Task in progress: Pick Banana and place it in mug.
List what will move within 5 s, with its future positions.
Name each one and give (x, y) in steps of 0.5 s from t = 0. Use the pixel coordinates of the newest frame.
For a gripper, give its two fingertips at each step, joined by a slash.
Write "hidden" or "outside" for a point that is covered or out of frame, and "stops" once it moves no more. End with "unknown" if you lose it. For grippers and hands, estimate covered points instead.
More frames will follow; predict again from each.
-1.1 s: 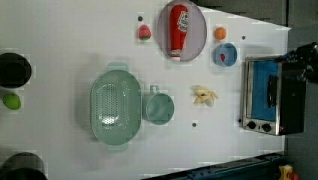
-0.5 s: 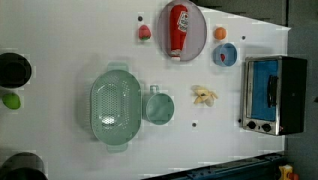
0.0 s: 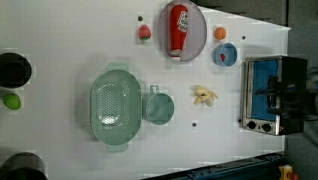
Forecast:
peeled toy banana: (204, 96) (204, 96) (204, 96) (204, 95) (205, 94) (212, 93) (233, 91) (244, 95) (244, 101) (192, 116) (165, 111)
black robot gripper: (255, 92)/(269, 110) (219, 106)/(234, 119) (210, 95)/(224, 101) (203, 95)/(213, 99) (199, 96)/(205, 98) (207, 97)/(211, 99) (226, 95)/(230, 97) (237, 100)/(240, 102) (237, 108)/(240, 110) (185, 122)/(189, 125) (161, 116)/(167, 120)

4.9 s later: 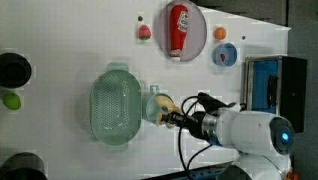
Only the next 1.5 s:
peeled toy banana: (167, 111) (157, 108) stops
black robot gripper: (161, 117)/(165, 119) (159, 111)/(173, 120) (177, 99)/(194, 114) (209, 97)/(228, 115)

